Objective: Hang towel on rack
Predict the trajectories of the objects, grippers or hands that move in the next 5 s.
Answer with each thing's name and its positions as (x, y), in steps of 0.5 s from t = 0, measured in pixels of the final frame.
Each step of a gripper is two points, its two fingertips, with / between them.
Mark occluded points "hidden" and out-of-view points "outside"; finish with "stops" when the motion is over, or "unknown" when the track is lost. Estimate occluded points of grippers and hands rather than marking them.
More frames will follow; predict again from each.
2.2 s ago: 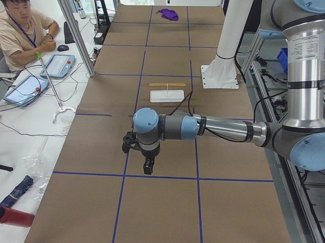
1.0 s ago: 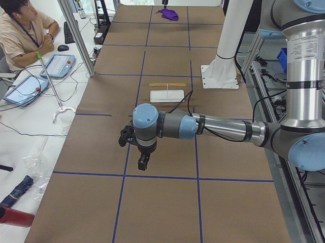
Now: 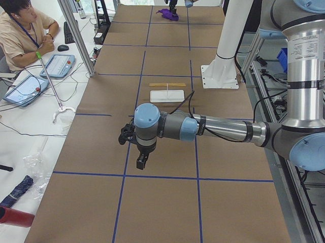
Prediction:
purple towel: (168, 14) (168, 14) (168, 14) (168, 14) (168, 14) (168, 15) (167, 17) (162, 25) (156, 35) (156, 41) (156, 47)
left gripper: (140, 169)/(142, 166) (140, 169)/(142, 166) (140, 169)/(142, 166) (139, 168)/(141, 165) (134, 163)/(137, 160) (130, 159)/(132, 156) (121, 147)/(123, 144) (122, 126)/(124, 123) (129, 102)/(131, 98) (138, 84)/(140, 80) (147, 65)/(149, 62)
right gripper: (172, 14)/(174, 13) (174, 14)/(176, 14) (176, 14)/(178, 14) (177, 14)/(179, 14) (174, 13)/(176, 13) (172, 12)/(174, 11) (167, 8)/(169, 8) (161, 11)/(163, 11) (155, 18)/(157, 18) (157, 20)/(159, 20) (158, 23)/(160, 23)

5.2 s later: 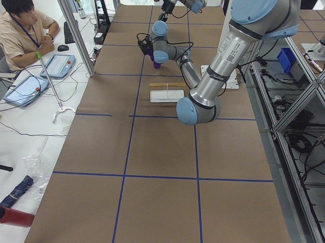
purple towel: (156, 49) (158, 50) (160, 52) (160, 55) (160, 61) (161, 71) (163, 82) (164, 89) stops
left gripper: (151, 58)/(152, 55) (153, 57)/(154, 54) (154, 56)/(155, 53) (154, 55)/(155, 52) (154, 54)/(155, 52) (156, 67)/(157, 65) (160, 89)/(162, 86) (158, 107)/(160, 104) (147, 120)/(149, 117) (142, 140)/(144, 137) (142, 168)/(144, 165)
right gripper: (159, 24)/(161, 24) (161, 24)/(163, 25) (162, 24)/(164, 25) (163, 25)/(165, 26) (164, 28)/(166, 28) (163, 26)/(165, 26) (160, 21)/(162, 21) (160, 17)/(162, 16) (164, 14)/(165, 13) (166, 10)/(167, 9) (167, 7)/(168, 6)

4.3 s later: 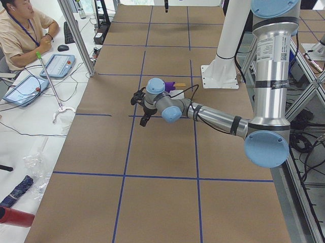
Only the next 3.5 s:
left gripper: (142, 126)/(144, 124) (142, 154)/(144, 151) (143, 180)/(144, 177) (144, 179)/(146, 176) (145, 179)/(147, 176) stops
right gripper: (166, 12)/(167, 11) (167, 9)/(168, 8) (168, 6)/(168, 5) stops

